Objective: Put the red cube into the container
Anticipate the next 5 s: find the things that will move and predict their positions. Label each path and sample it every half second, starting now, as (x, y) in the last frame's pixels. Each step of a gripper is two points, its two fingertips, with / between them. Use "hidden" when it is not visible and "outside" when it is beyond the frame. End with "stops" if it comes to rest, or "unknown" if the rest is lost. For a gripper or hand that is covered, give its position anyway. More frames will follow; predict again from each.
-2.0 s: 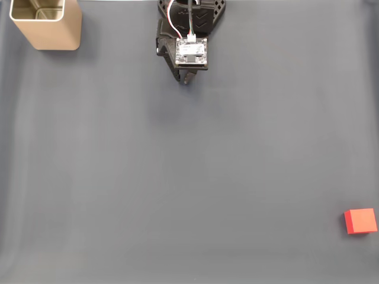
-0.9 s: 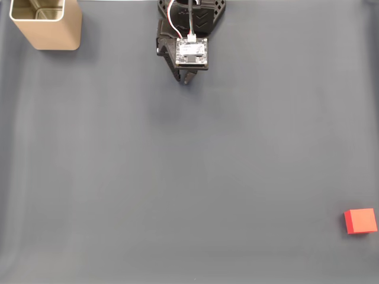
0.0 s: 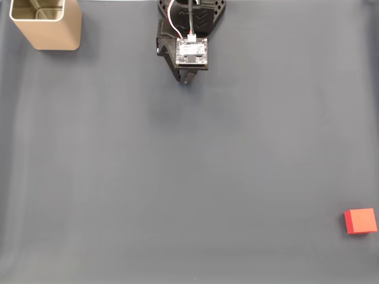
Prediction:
gripper: (182, 74)/(182, 74) (182, 74)/(182, 74) (184, 82)/(184, 82) (190, 87)/(190, 87) (224, 103)/(224, 103) (270, 133)/(272, 133) (305, 169)/(337, 163) (323, 192)/(364, 180) (339, 217)/outside (343, 225)/outside (343, 225)/outside

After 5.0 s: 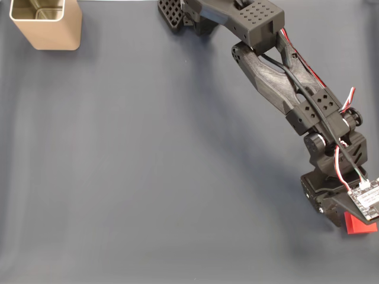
red cube: (361, 221) (356, 225) (336, 215) (286, 187) (159, 126) (69, 51) (39, 8) (34, 1) (30, 0) (37, 7) (46, 15)
gripper: (343, 225)/outside (342, 225)/(361, 220) (337, 219)/(355, 214) (281, 193)/(299, 190) (155, 131)/(172, 136) (53, 43)/(64, 55) outside/(50, 5) outside outside outside/(31, 6) outside/(30, 21)

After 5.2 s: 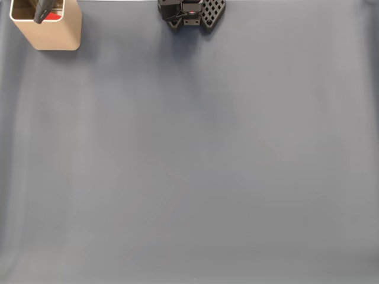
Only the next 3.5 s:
gripper: outside/(29, 22) outside/(26, 14) (52, 69)/(52, 69) (169, 110)/(169, 110) (184, 94)/(184, 94) (185, 76)/(187, 76) stops

